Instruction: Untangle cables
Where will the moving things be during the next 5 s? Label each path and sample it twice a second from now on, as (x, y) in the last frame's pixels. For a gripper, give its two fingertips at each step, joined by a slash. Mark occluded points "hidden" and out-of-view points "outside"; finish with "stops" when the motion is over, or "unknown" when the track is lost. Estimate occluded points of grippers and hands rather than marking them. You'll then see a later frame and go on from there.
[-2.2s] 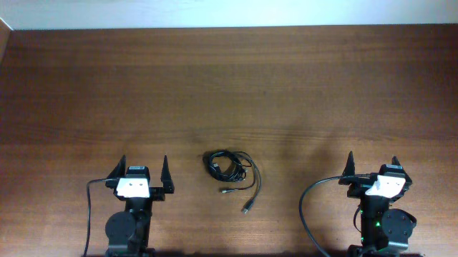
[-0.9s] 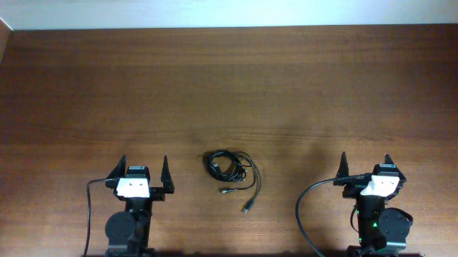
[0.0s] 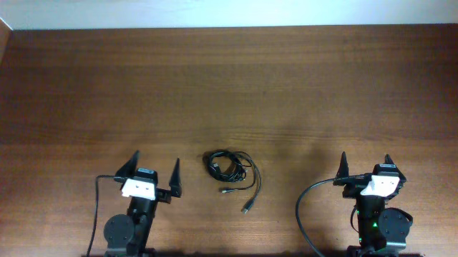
long black USB cable: (232, 171) (232, 171) (232, 171) (232, 171) (232, 171) (232, 171) (231, 170) (226, 170) (213, 172) (205, 175) (206, 172)
thin black cable: (230, 168) (230, 168) (230, 168) (230, 168) (230, 168) (230, 168) (230, 167) (225, 167) (214, 170) (207, 173) (208, 170)
robot's left gripper: (138, 151)/(176, 158) (144, 138)/(182, 149) (177, 147)/(205, 152) (175, 161)/(204, 152) (180, 163)/(200, 151) (197, 175)/(216, 163) (200, 165)/(213, 158) (206, 169)/(206, 169) (194, 162)/(194, 162) (179, 176)/(179, 176) (179, 178)/(179, 178)

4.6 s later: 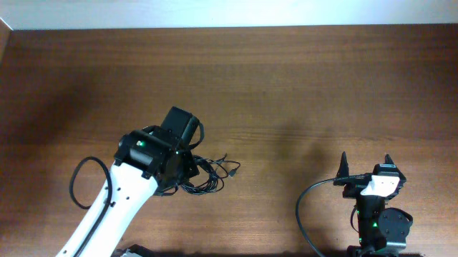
long black USB cable: (204, 176) (206, 171) (209, 165) (219, 157) (216, 151) (215, 151) (214, 151) (213, 148) (217, 144) (218, 146) (233, 170)
thin black cable: (206, 173) (208, 169) (211, 163) (221, 156) (218, 151) (217, 152) (216, 153) (215, 149) (218, 145) (220, 148) (233, 171)
robot's left gripper: (179, 176)/(179, 176) (179, 178)/(179, 178) (184, 166)/(184, 166) (195, 155)/(195, 155) (191, 141)/(191, 141) (186, 139)/(186, 139) (181, 138)/(181, 138) (188, 141)/(188, 141) (194, 139)/(194, 139) (229, 143)/(229, 143) (230, 155)/(230, 155)
robot's right gripper: (345, 153)/(384, 156) (335, 152)/(363, 155) (301, 178)/(306, 175) (305, 164)/(304, 167) (266, 174)/(273, 190) (231, 161)/(239, 183) (239, 139)/(235, 166) (234, 146)/(234, 146) (224, 143)/(224, 143) (219, 142)/(226, 145) (245, 168)/(275, 152)

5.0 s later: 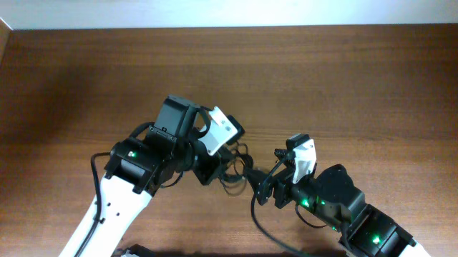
long black USB cable: (233, 170) (235, 184) (242, 173) (246, 164) (235, 156) (211, 137) (224, 146) (224, 146) (236, 140) (263, 132) (277, 135)
thin black cable: (233, 171) (235, 187) (240, 173) (244, 162) (234, 154) (212, 135) (224, 145) (224, 146) (234, 140) (261, 130) (276, 134)
robot's left gripper: (230, 155)/(230, 155) (241, 175)/(241, 175) (210, 133)/(236, 151) (215, 130)/(239, 148) (233, 150)/(233, 150) (206, 131)/(206, 131) (215, 141)/(215, 141) (217, 144)/(217, 144) (231, 158)/(231, 158) (204, 131)/(226, 148) (201, 141)/(225, 128)
robot's right gripper: (245, 168)/(275, 152) (233, 178)/(240, 168) (264, 151)/(264, 151) (250, 151)/(250, 151) (239, 151)/(240, 151) (242, 153)/(264, 145) (242, 130)/(262, 114) (242, 119)/(264, 103) (229, 120)/(230, 118) (301, 112)/(301, 112) (298, 118)/(298, 118)

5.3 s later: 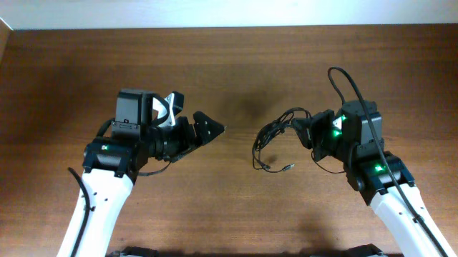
long black USB cable: (274, 138) (271, 145) (269, 147) (268, 148) (238, 140) (224, 128) (227, 129) (225, 132) (224, 133) (229, 131) (233, 130)
thin black cable: (274, 139) (271, 147) (269, 152) (267, 153) (238, 146) (225, 134) (226, 135) (224, 136) (223, 133) (228, 131) (232, 128)
robot's left gripper: (199, 142)/(223, 128) (204, 167)/(238, 160) (234, 142)/(269, 157) (247, 144)/(247, 144) (221, 137)/(221, 137) (201, 122)/(201, 122) (213, 129)/(213, 129) (208, 126)/(208, 126) (203, 125)/(203, 125) (217, 130)/(217, 130) (226, 125)/(226, 125)
robot's right gripper: (293, 121)/(294, 121) (291, 133)/(291, 133) (287, 135)/(287, 135) (300, 159)/(300, 159) (299, 161)/(304, 165) (274, 126)/(288, 146) (234, 123)/(234, 123) (260, 165)/(261, 166) (246, 131)/(259, 146) (230, 118)/(238, 128) (233, 131)/(233, 131)

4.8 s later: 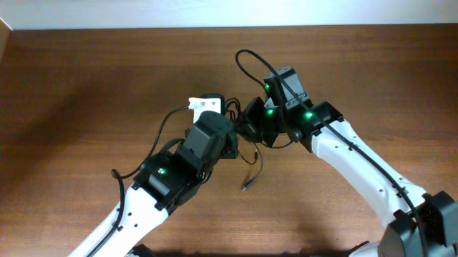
long black USB cable: (233, 130) (233, 129) (233, 128) (235, 127) (235, 122) (232, 137) (222, 161) (235, 192) (238, 199) stops
thin black cable: (232, 128) (233, 128) (233, 127) (236, 127) (235, 127) (233, 141) (222, 160) (232, 182) (235, 186) stops
robot's left gripper: (226, 125)/(226, 125) (212, 124)/(212, 124) (203, 119)/(203, 119) (219, 120)/(219, 120) (222, 122)/(222, 122) (203, 124)/(203, 124) (207, 147)/(207, 146) (168, 149)/(202, 131) (186, 188)/(205, 174) (215, 194)/(230, 184) (210, 189)/(220, 183)
robot's right gripper: (232, 123)/(236, 128) (266, 144)/(267, 144) (264, 145)/(283, 152) (245, 126)/(255, 139) (235, 124)/(237, 129) (252, 165)/(253, 166) (269, 117)/(292, 126) (288, 135)/(325, 145) stops

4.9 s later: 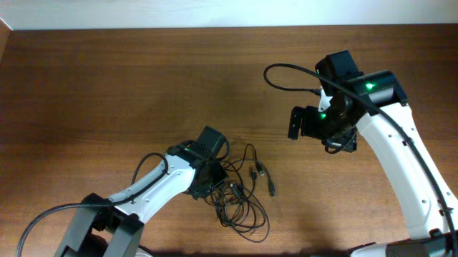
long black USB cable: (238, 201) (238, 201) (239, 202) (211, 148) (212, 148) (212, 148) (208, 148) stops
thin black cable: (235, 188) (235, 188) (235, 188) (208, 136) (181, 121) (160, 109) (149, 99) (137, 89) (194, 104) (219, 114) (296, 100)
robot's left gripper: (213, 189)/(218, 185) (213, 179)/(223, 177) (225, 179)/(226, 179) (212, 116)/(212, 116) (203, 110)/(203, 110) (102, 44)/(102, 44) (84, 19)/(84, 19) (101, 35)/(101, 35) (199, 79)/(199, 79) (208, 86)/(208, 86) (177, 86)/(199, 87)
robot's right gripper: (290, 135)/(328, 144) (290, 135)/(328, 144) (290, 135)/(328, 144) (252, 125)/(283, 136) (196, 125)/(216, 148) (261, 133)/(280, 143) (174, 138)/(183, 103) (169, 132)/(169, 131) (200, 101)/(200, 101) (200, 96)/(205, 86) (310, 55)/(310, 54)

